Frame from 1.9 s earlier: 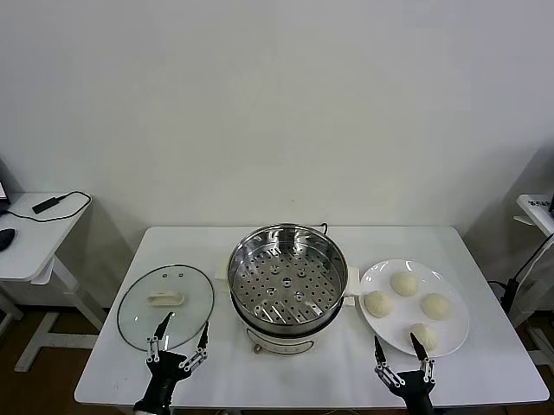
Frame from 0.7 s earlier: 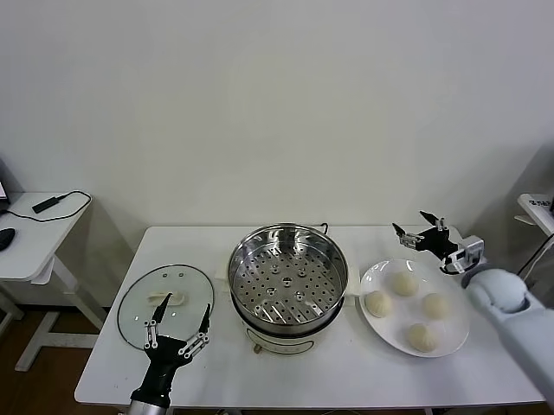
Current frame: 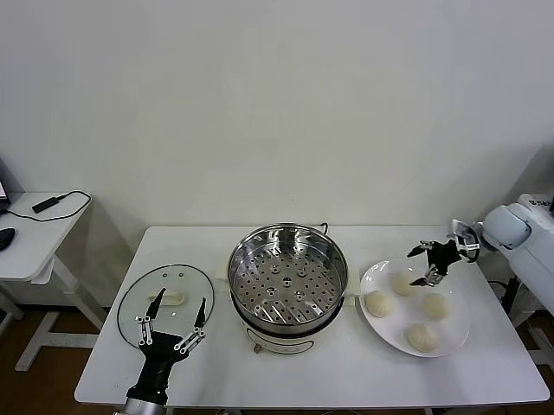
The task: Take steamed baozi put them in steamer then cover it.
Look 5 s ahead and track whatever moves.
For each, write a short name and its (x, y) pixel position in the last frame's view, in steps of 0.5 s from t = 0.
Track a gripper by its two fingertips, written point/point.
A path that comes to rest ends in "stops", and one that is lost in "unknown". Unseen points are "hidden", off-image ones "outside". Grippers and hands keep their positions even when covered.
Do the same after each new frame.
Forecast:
white baozi: (404, 283) (404, 283) (404, 283) (404, 282) (394, 258) (349, 222) (303, 230) (285, 250) (282, 255) stops
robot's left gripper: (162, 290)/(204, 299) (161, 290)/(203, 299) (160, 290)/(202, 299) (159, 289)/(201, 298) (159, 284)/(201, 293) (158, 282)/(201, 291) (157, 280)/(199, 289) (153, 280)/(196, 288) (151, 281)/(195, 289) (152, 280)/(195, 288) (156, 278)/(199, 287)
robot's right gripper: (415, 259)/(418, 287) (414, 266)/(421, 293) (406, 268)/(414, 295) (405, 271)/(412, 293) (392, 248)/(402, 268) (338, 207)/(358, 223) (291, 226)/(315, 234) (277, 249)/(301, 253) (274, 254)/(301, 258) (285, 239)/(317, 249) (366, 228)/(388, 256)

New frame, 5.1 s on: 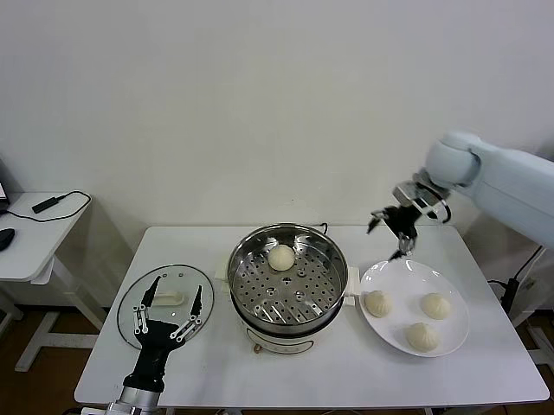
white baozi: (378, 303) (378, 303) (378, 303) (378, 303) (384, 295) (375, 246) (306, 243) (269, 268) (257, 281) stops
robot's left gripper: (157, 278)/(200, 287) (153, 276)/(196, 284) (152, 279)/(195, 287) (151, 279)/(194, 287) (151, 275)/(195, 283) (155, 269)/(198, 278) (157, 265)/(200, 274) (155, 263)/(198, 272) (153, 264)/(196, 272) (152, 265)/(195, 273) (156, 265)/(200, 274)
robot's right gripper: (378, 237)/(397, 265) (388, 271)/(401, 301) (383, 285)/(394, 314) (378, 291)/(388, 315) (386, 281)/(395, 303) (372, 233)/(385, 254) (305, 232)/(317, 254) (267, 257)/(277, 278) (257, 270)/(267, 292) (259, 260)/(274, 290) (338, 232)/(359, 263)

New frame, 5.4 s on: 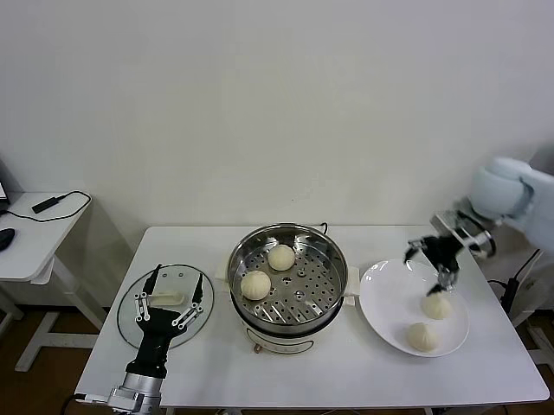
white baozi: (422, 337) (422, 337) (422, 337) (422, 336) (417, 320) (376, 262) (343, 265) (313, 286) (300, 301) stops
robot's left gripper: (158, 265)/(201, 275) (157, 267)/(199, 276) (154, 269)/(197, 277) (154, 269)/(197, 278) (153, 268)/(196, 277) (152, 267)/(196, 276) (150, 268)/(194, 277) stops
robot's right gripper: (411, 264)/(433, 296) (428, 308)/(450, 341) (420, 317)/(439, 348) (418, 322)/(434, 350) (416, 314)/(430, 336) (375, 249)/(394, 268) (312, 251)/(337, 261) (297, 283)/(322, 283) (292, 301)/(317, 297) (287, 306)/(320, 300) (294, 267)/(330, 269)

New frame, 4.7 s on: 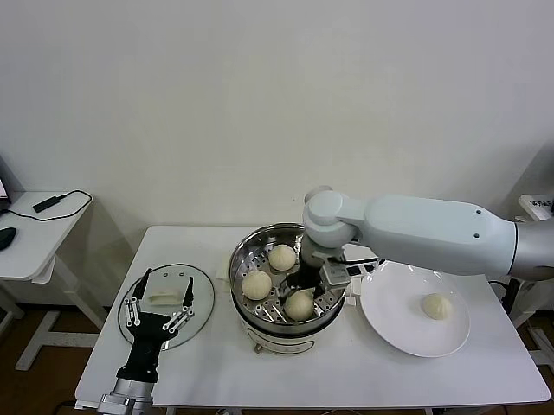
white baozi: (436, 306) (436, 306) (436, 306) (436, 306) (436, 306) (436, 303) (437, 297) (421, 275) (359, 239) (320, 257) (320, 271)
robot's right gripper: (286, 302)/(320, 296) (322, 236)/(356, 253) (425, 238)/(442, 269) (446, 275)/(457, 305) (441, 288)/(452, 318) (436, 290)/(446, 319) (437, 294)/(444, 316) (428, 266)/(436, 287) (357, 226)/(367, 247) (319, 246)/(331, 266) (321, 261)/(333, 281)

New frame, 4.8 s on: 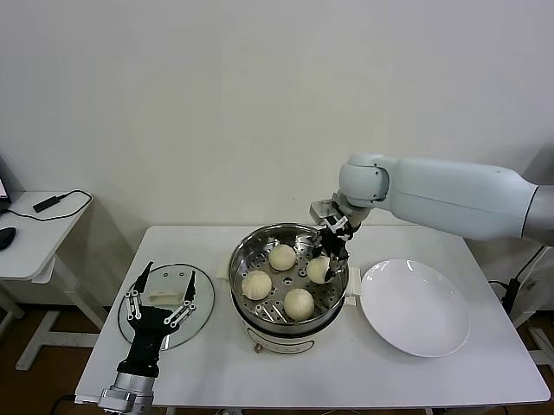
robot's left gripper: (149, 263)/(193, 272) (149, 263)/(193, 272) (147, 262)/(191, 271) (147, 259)/(192, 268) (157, 255)/(199, 269) (162, 264)/(193, 282) (159, 281)/(171, 302) (160, 283)/(167, 303) (163, 277)/(167, 296) (164, 272)/(168, 290) (164, 272)/(167, 288)
robot's right gripper: (320, 258)/(332, 278) (321, 261)/(334, 282) (316, 259)/(332, 287) (282, 217)/(288, 251) (300, 126)/(276, 158) (394, 156)/(356, 168) (439, 227)/(401, 229) (449, 257)/(411, 256) (454, 266)/(416, 265) (459, 268)/(420, 266) (464, 266)/(424, 264)

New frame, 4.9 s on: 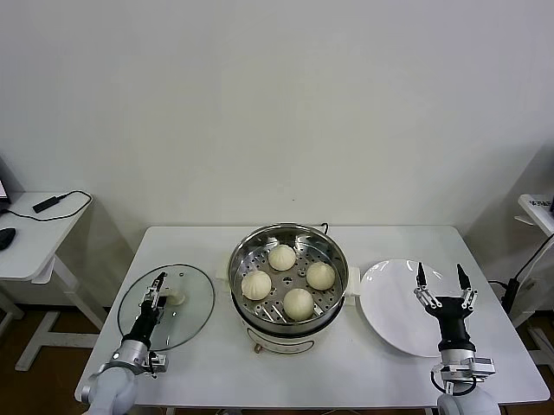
glass lid with white handle: (165, 308) (157, 298) (149, 289) (165, 274) (217, 249) (262, 260) (289, 268) stops
robot's left gripper: (164, 271)/(168, 289) (166, 278)/(167, 285) (158, 279)/(159, 282) (142, 244)/(145, 246) (193, 212)/(195, 215) (262, 219)/(264, 223) (290, 227)/(291, 231) (295, 235)/(295, 239) stops
robot's right gripper: (463, 267)/(424, 264) (465, 267)/(425, 264) (460, 266)/(421, 264) (454, 264)/(415, 263) (445, 266)/(408, 265) stops

